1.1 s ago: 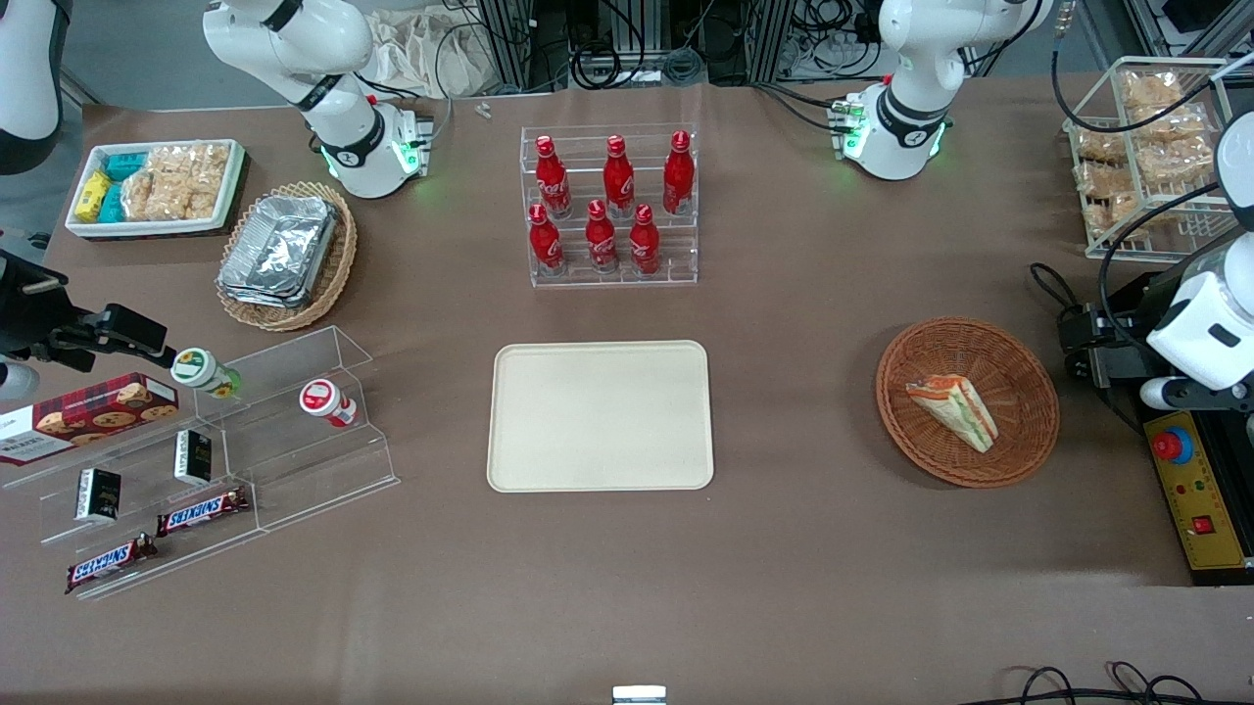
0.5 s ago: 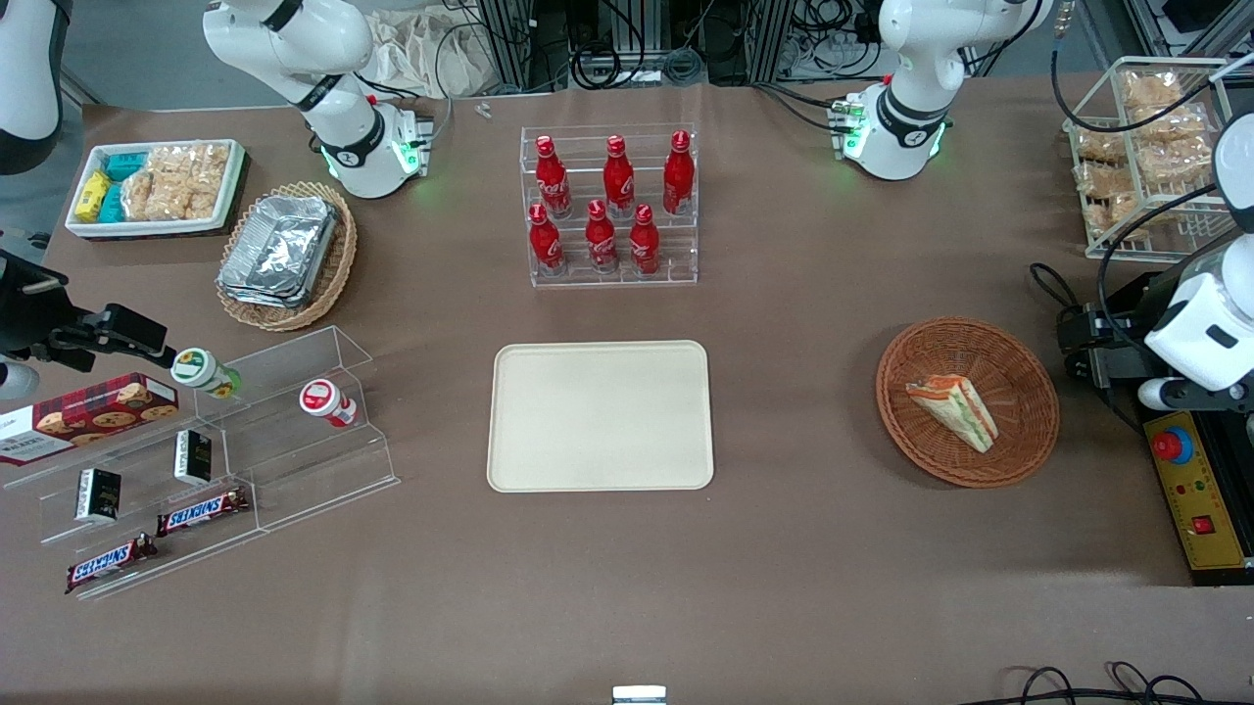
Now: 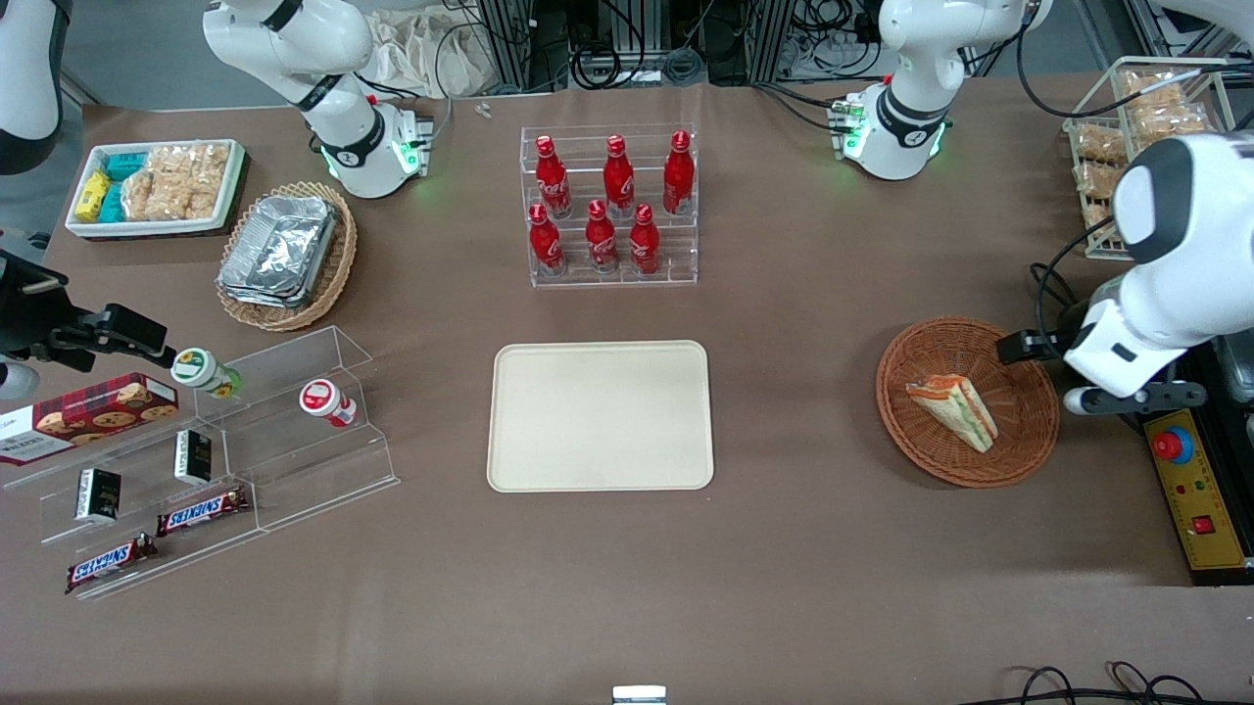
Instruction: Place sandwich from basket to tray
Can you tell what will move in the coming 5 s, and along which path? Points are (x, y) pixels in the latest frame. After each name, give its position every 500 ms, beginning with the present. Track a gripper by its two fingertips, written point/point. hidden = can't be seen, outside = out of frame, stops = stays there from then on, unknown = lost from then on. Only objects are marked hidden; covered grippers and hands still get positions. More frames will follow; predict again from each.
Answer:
wrapped triangular sandwich: (954, 409) (954, 409) (954, 409) (957, 407) (981, 387) (1010, 349) (849, 343) (728, 374) (692, 398) (680, 405) (680, 405)
gripper: (1003, 361)/(1070, 355) (960, 391)/(1012, 373) (944, 419)/(987, 393) (946, 417)/(972, 399) (980, 392)/(992, 384) (1016, 351)/(1026, 347) (847, 328)/(858, 328) (718, 356)/(728, 358) (686, 391)/(694, 394) (676, 396)/(685, 399) (676, 393)/(722, 398)

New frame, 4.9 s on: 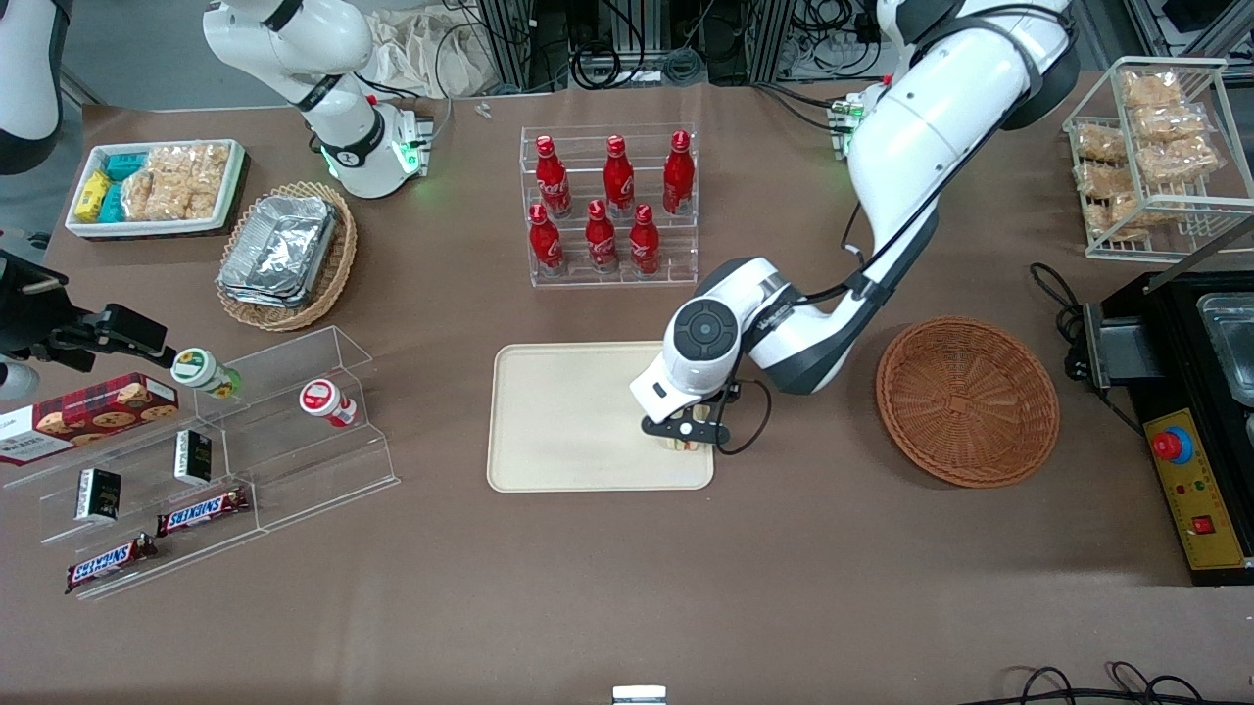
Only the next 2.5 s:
gripper: (669, 396)/(708, 401) (759, 378)/(820, 383) (902, 351)/(973, 350) (954, 343)/(1028, 336) (994, 345)/(1068, 338) (1015, 353)/(1088, 345)

